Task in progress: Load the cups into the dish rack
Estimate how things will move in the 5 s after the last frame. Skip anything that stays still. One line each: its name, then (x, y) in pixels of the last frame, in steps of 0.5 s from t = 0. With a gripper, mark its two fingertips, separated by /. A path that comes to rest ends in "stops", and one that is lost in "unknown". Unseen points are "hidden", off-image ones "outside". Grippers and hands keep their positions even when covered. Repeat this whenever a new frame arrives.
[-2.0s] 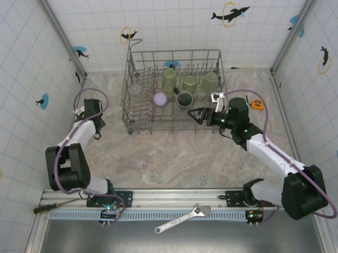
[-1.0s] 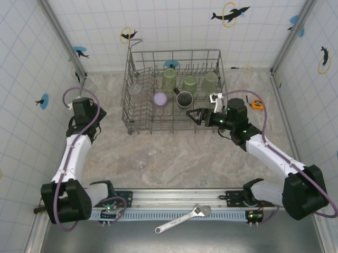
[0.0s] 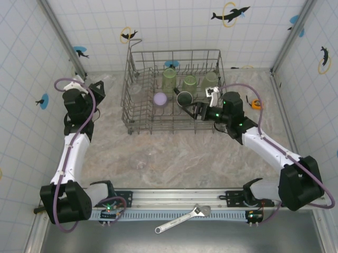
clear plastic cup: (104, 84) (120, 78) (135, 72) (147, 75) (156, 80) (160, 80) (160, 80) (158, 77) (154, 79) (144, 91) (140, 99)
robot's left gripper: (101, 82)/(102, 82) (110, 76)/(110, 76) (132, 72)/(132, 72) (144, 74)/(144, 74) (154, 79)/(155, 79) (157, 80)/(158, 80) (155, 82)/(159, 81) (149, 82)/(159, 79) (134, 76)/(148, 71) (123, 75)/(140, 70) (121, 77)/(138, 71)
robot's right gripper: (183, 107)/(193, 108) (175, 96)/(185, 99) (168, 87)/(176, 92) (162, 76)/(167, 83) (161, 71)/(163, 80) (163, 68)/(164, 76) (163, 68)/(164, 76) (162, 63)/(165, 69) (156, 67)/(163, 70) (139, 87)/(148, 82) (136, 99)/(143, 91)

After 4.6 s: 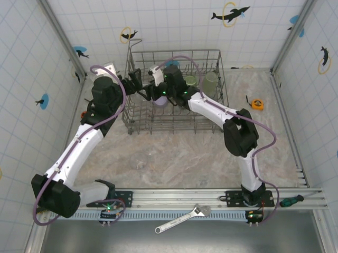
clear plastic cup: (142, 94) (140, 101) (136, 110) (135, 112) (133, 113) (133, 113) (133, 114) (134, 114) (134, 116) (133, 117) (133, 119)
robot's right gripper: (138, 90)/(147, 84) (134, 103)/(142, 94) (131, 113)/(138, 103) (129, 116)/(135, 105) (127, 115)/(133, 104) (129, 115)/(135, 104) (128, 115)/(134, 104) (129, 116)/(134, 105) (129, 118)/(135, 106) (130, 124)/(139, 110) (129, 123)/(138, 110)

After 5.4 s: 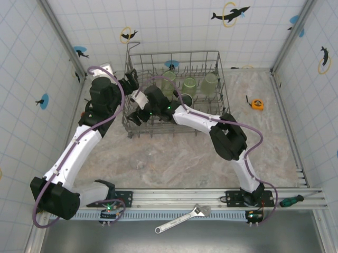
clear plastic cup: (139, 161) (139, 161) (139, 161) (139, 161) (139, 161) (139, 161) (138, 161) (139, 161) (139, 160) (144, 156) (155, 143)
robot's left gripper: (117, 77)/(135, 71) (115, 77)/(133, 70) (114, 79)/(132, 72) (113, 83)/(132, 77) (112, 88)/(130, 81) (110, 92)/(129, 85) (110, 93)/(129, 86) (111, 94)/(129, 87) (111, 94)/(129, 87) (111, 94)/(129, 87) (114, 90)/(132, 83)
robot's right gripper: (128, 117)/(138, 103) (132, 115)/(143, 101) (142, 116)/(154, 100) (144, 135)/(160, 121) (146, 151)/(161, 141) (142, 157)/(155, 148) (142, 158)/(153, 152) (146, 156)/(150, 154) (147, 155)/(148, 155) (151, 152)/(152, 152) (170, 137)/(170, 137)

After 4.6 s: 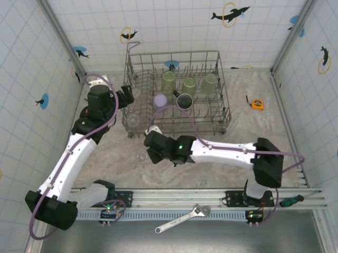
clear plastic cup: (145, 155) (158, 140) (171, 124) (174, 107) (175, 89) (175, 81) (173, 75) (171, 76) (167, 79) (166, 78) (165, 76)
robot's left gripper: (111, 94)/(130, 87) (115, 88)/(133, 81) (120, 83)/(138, 76) (124, 81)/(141, 74) (129, 80)/(145, 73) (142, 76)/(155, 67) (152, 74)/(160, 64) (156, 75)/(162, 65) (160, 78)/(165, 68) (161, 76)/(163, 68) (159, 74)/(161, 67)
robot's right gripper: (152, 150)/(153, 149) (173, 132)/(174, 132) (182, 119)/(183, 119) (182, 103)/(183, 103) (185, 88)/(186, 88) (184, 80)/(184, 81) (181, 74)/(182, 74) (179, 75)/(179, 75) (175, 79)/(175, 79) (173, 77)/(173, 77) (171, 76)/(171, 77)

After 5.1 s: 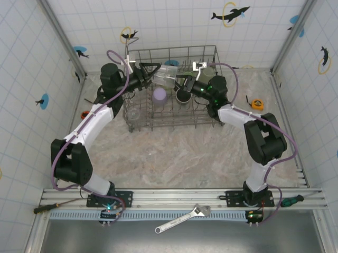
clear plastic cup: (165, 76) (169, 80) (168, 82) (163, 80) (153, 78) (144, 79) hidden hidden hidden hidden hidden
robot's left gripper: (159, 74)/(161, 66) (161, 76)/(164, 71) (159, 77)/(163, 73) (151, 76)/(159, 72) (139, 70)/(150, 68) (135, 75)/(147, 75) (136, 78)/(148, 80) (134, 81)/(147, 84) (137, 84)/(149, 88) (137, 83)/(150, 87) (137, 87)/(150, 91)
robot's right gripper: (171, 76)/(171, 76) (170, 77)/(170, 78) (170, 76)/(172, 78) (177, 78)/(181, 82) (188, 83)/(194, 86) (196, 89)/(205, 92) (199, 93)/(208, 95) (199, 93)/(209, 95) (199, 96)/(209, 98) stops

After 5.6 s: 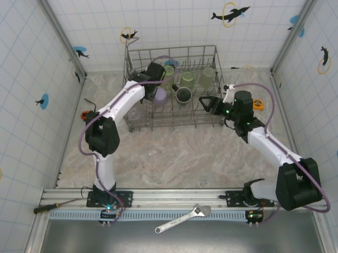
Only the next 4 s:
robot's left gripper: (135, 90)/(147, 94) (134, 92)/(146, 95) (134, 92)/(145, 94) (128, 92)/(145, 95) (129, 85)/(147, 86) (119, 74)/(140, 72) (98, 87)/(119, 80) (82, 103)/(102, 92) (81, 133)/(97, 122)
robot's right gripper: (200, 98)/(210, 100) (200, 98)/(210, 100) (199, 98)/(209, 101) (197, 99)/(207, 101) (197, 100)/(207, 102) (201, 96)/(214, 98) (212, 96)/(226, 99) (229, 98)/(245, 103) (241, 112)/(259, 119)

